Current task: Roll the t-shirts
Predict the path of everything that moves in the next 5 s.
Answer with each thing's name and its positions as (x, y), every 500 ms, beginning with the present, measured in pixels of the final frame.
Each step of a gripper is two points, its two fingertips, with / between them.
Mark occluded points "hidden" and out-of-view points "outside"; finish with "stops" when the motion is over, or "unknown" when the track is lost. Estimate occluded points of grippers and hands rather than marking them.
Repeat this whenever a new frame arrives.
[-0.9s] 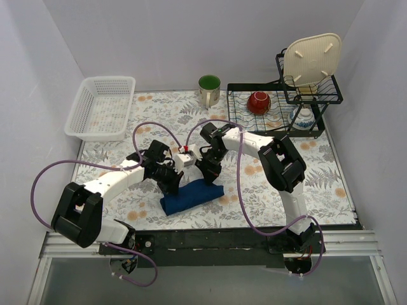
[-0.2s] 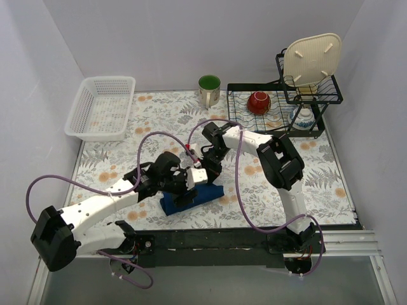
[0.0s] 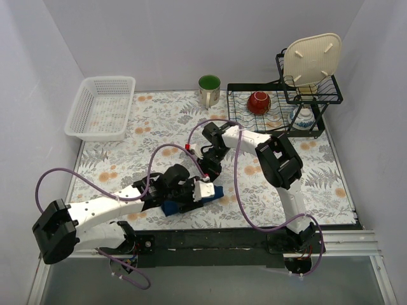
rolled dark blue t-shirt: (191, 198) (191, 196) (190, 194) (190, 191) (189, 188) (191, 186) (195, 183) (171, 160) (134, 129) (97, 98) (88, 100)
robot's left gripper: (196, 193)/(198, 206) (195, 192)/(196, 202) (195, 196)/(196, 203) (196, 190)/(197, 203) (192, 183)/(193, 197) (196, 181)/(196, 195) (201, 186)/(200, 193) (184, 172)/(185, 179) (146, 108)/(151, 113) (93, 71)/(99, 76) (91, 95)/(96, 99)
robot's right gripper: (206, 186)/(206, 186) (206, 187)/(206, 187) (208, 187)/(208, 187) (209, 187)/(209, 187) (210, 188)/(210, 188) (210, 188)/(210, 188) (214, 185)/(214, 185) (248, 138)/(248, 138) (247, 145)/(247, 145) (252, 141)/(252, 141) (260, 147)/(260, 147)

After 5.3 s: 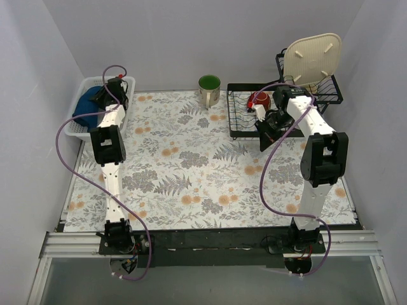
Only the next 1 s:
robot's left gripper: (89, 100)/(94, 103) (88, 100)/(100, 110) (90, 99)/(106, 109)

